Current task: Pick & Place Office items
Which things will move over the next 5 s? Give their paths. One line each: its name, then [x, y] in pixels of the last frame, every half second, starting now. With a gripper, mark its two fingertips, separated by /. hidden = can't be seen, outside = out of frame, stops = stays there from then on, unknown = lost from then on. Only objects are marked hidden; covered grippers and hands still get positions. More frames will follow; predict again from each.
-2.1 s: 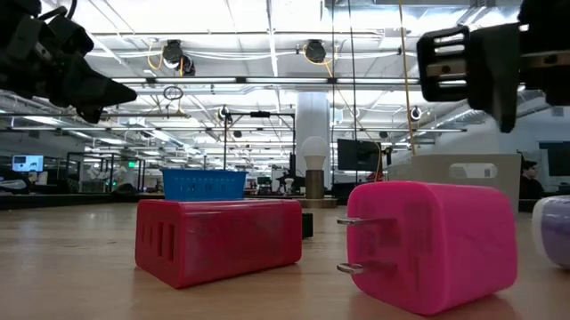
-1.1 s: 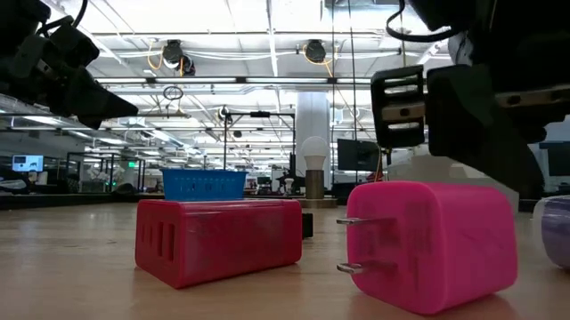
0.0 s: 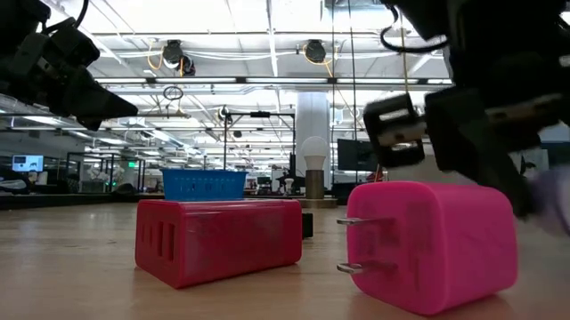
purple and white device: [559, 202] [515, 176] [471, 151] [427, 125] hidden hidden hidden hidden hidden hidden hidden
robot's left gripper: [137, 112]/[136, 111] [137, 112]/[136, 111] [137, 112]/[136, 111] [137, 112]/[136, 111] [137, 112]/[136, 111] [137, 112]/[136, 111] [139, 115]/[139, 114] [152, 110]/[152, 110] [205, 78]/[204, 77] [231, 166]/[206, 157] [225, 214]/[183, 216]
robot's right gripper: outside/[514, 177] [449, 10]/[419, 22] [451, 26]/[441, 32] [433, 114]/[434, 112] [441, 169]/[441, 166] [428, 154]/[431, 151] [417, 45]/[417, 46] [426, 75]/[426, 75] [426, 80]/[426, 80] [426, 84]/[426, 84] [426, 86]/[426, 86]

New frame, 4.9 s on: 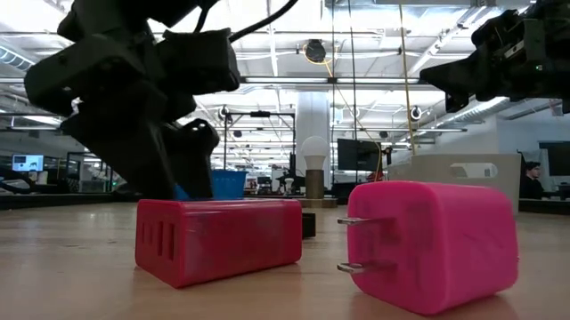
dark blue rectangular block: hidden [203, 185] [208, 188] [209, 188] [209, 188] [209, 188] [214, 158] [220, 30] [178, 10] [152, 54] [147, 66]
robot's left gripper: [217, 211]/[178, 212] [229, 226]/[192, 231] [223, 221]/[186, 225] [223, 140]/[187, 83] [220, 173]/[197, 134] [234, 195]/[212, 173] [232, 183]/[223, 173] [234, 2]/outside outside [152, 54]/[146, 46] [145, 71]/[139, 64]

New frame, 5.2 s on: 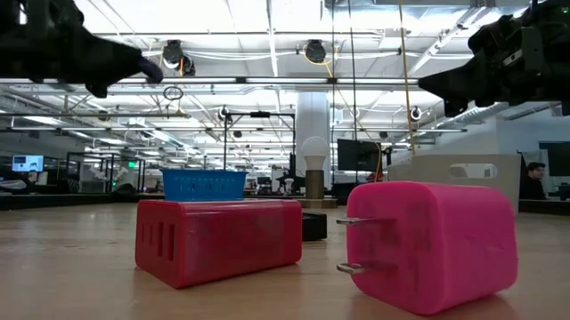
dark blue rectangular block: [147, 68] [187, 76] [211, 164] hidden hidden hidden hidden hidden hidden hidden hidden
robot's left gripper: [146, 64]/[141, 55] [191, 73]/[192, 67] [217, 155]/[219, 153] [220, 190]/[222, 189] [210, 191]/[213, 190] [216, 83]/[215, 77] [174, 2]/[174, 2] [155, 73]/[155, 73] [152, 108]/[152, 108] [151, 112]/[151, 112] [151, 115]/[150, 114]
robot's right gripper: [426, 94]/[426, 94] [425, 94]/[425, 94] [426, 95]/[426, 95] [426, 95]/[426, 95] [426, 95]/[426, 95] [426, 96]/[426, 96] [426, 96]/[426, 96] [423, 98]/[423, 98] [423, 98]/[423, 98] [418, 92]/[418, 92] [397, 78]/[397, 78]

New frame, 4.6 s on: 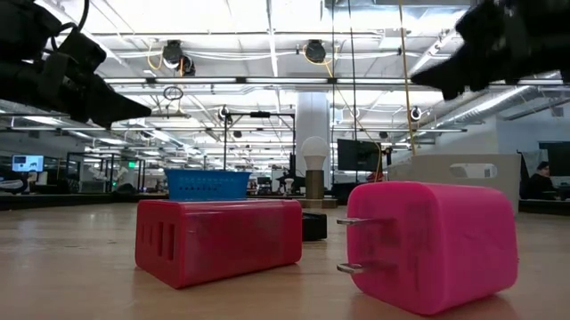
pink wall charger: [432, 245] [432, 245] [432, 245] [432, 245] [432, 245] [432, 245] [412, 240] [405, 235] [412, 149] hidden [417, 11]
robot's left gripper: [151, 112]/[151, 112] [150, 115]/[150, 115] [150, 117]/[149, 116] [150, 117]/[149, 117] [150, 118]/[149, 117] [154, 110]/[154, 109] [152, 111]/[152, 110] [152, 111]/[152, 110] [152, 110]/[152, 109] [154, 110]/[153, 109] [157, 98]/[156, 98]
robot's right gripper: [416, 82]/[416, 82] [388, 79]/[387, 80] [341, 104]/[324, 112] [359, 113]/[321, 132] [423, 52]/[355, 85] [447, 40]/[352, 84] [407, 162]/[328, 170] [462, 190]/[361, 189] [391, 25]/[337, 50] outside [415, 1]/[410, 10]

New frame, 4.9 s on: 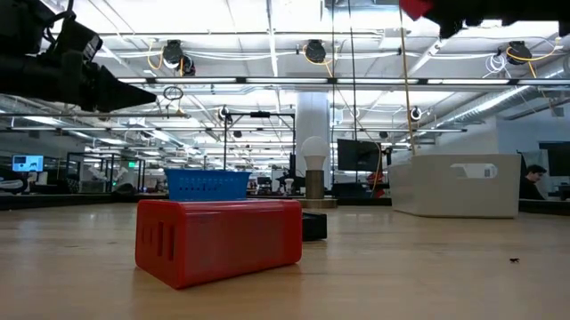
pink wall charger: [416, 4] [421, 35] [420, 62] [403, 68] [419, 143] hidden hidden hidden hidden hidden hidden
robot's left gripper: [157, 98]/[156, 98] [156, 100]/[156, 100] [156, 101]/[156, 101] [154, 112]/[154, 111] stops
robot's right gripper: outside [417, 46]/[414, 51] [424, 48]/[420, 54] [403, 58]/[404, 59] [424, 138]/[424, 137] [438, 180]/[437, 179] [426, 161]/[427, 162] [421, 60]/[420, 69] [436, 54]/[436, 55] [437, 75]/[437, 75] [437, 77]/[437, 77]

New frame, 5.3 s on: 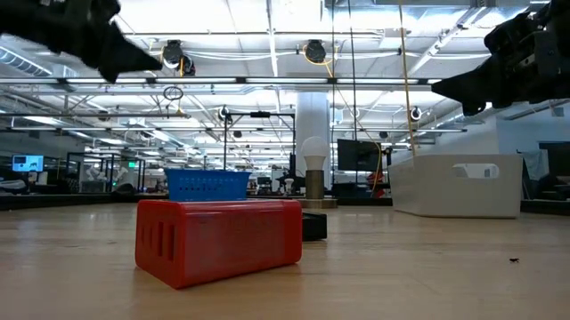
red multi-port USB charger: [218, 240] [218, 240] [218, 240] [222, 240] [244, 237] [234, 244] [250, 203] [240, 203] hidden hidden [140, 15]
robot's left gripper: [162, 69]/[162, 69] [192, 62]/[191, 62] [231, 83]/[193, 62] [281, 146]/[148, 154] [293, 204]/[172, 199] [284, 217]/[171, 212] [281, 226]/[193, 223] [279, 179]/[190, 163] outside outside [148, 24]/[142, 6]
robot's right gripper: [437, 77]/[437, 77] [438, 84]/[438, 84] [441, 88]/[441, 88] stops

